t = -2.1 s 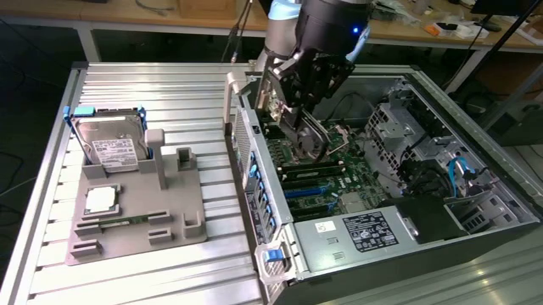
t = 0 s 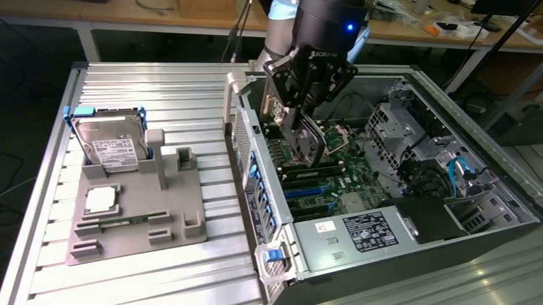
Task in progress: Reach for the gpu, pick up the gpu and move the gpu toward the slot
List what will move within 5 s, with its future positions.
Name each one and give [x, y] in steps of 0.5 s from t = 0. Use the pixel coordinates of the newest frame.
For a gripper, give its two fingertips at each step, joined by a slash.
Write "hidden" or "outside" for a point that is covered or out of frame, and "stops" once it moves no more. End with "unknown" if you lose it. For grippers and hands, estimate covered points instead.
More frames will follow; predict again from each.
graphics card: [297, 129] [298, 128] [299, 127] [301, 124] [302, 120] [296, 118] [280, 119] [267, 122] [255, 125] [245, 129] [237, 135]
gripper: [302, 125]/[293, 126] [304, 125]/[294, 126] [305, 123]/[295, 125] [307, 119]/[297, 120] [310, 111]/[300, 112] [300, 111]/[289, 112] [284, 112]/[273, 113] [269, 113]/[257, 114] [256, 116]/[244, 117] [250, 122]/[238, 123] [243, 127]/[231, 128]

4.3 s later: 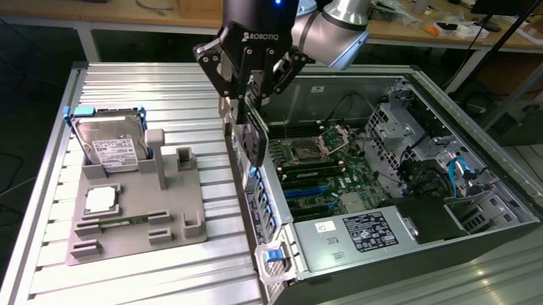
graphics card: [248, 126] [240, 132] [232, 138] [225, 143] [219, 148] [213, 152] [207, 157] [204, 162] [202, 166] [201, 171] [199, 174]
gripper: [252, 120]/[240, 121] [246, 125]/[234, 126] [239, 130]/[227, 132] [231, 135]/[219, 137] [221, 141]/[209, 143] [216, 147]/[204, 149] [212, 151]/[200, 153] [210, 155]/[198, 157] [208, 159]/[197, 161] [206, 163]/[195, 165] [204, 167]/[193, 169]

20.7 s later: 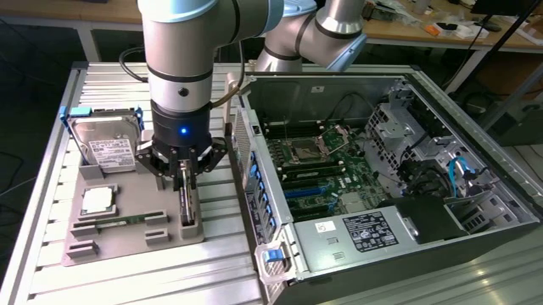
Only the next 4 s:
gripper: [192, 186]/[177, 187] [192, 186]/[177, 187] [192, 185]/[177, 187] [192, 182]/[176, 184] [191, 178]/[176, 180] [191, 173]/[175, 175] [191, 168]/[174, 170] [190, 160]/[173, 161] [189, 150]/[171, 151]

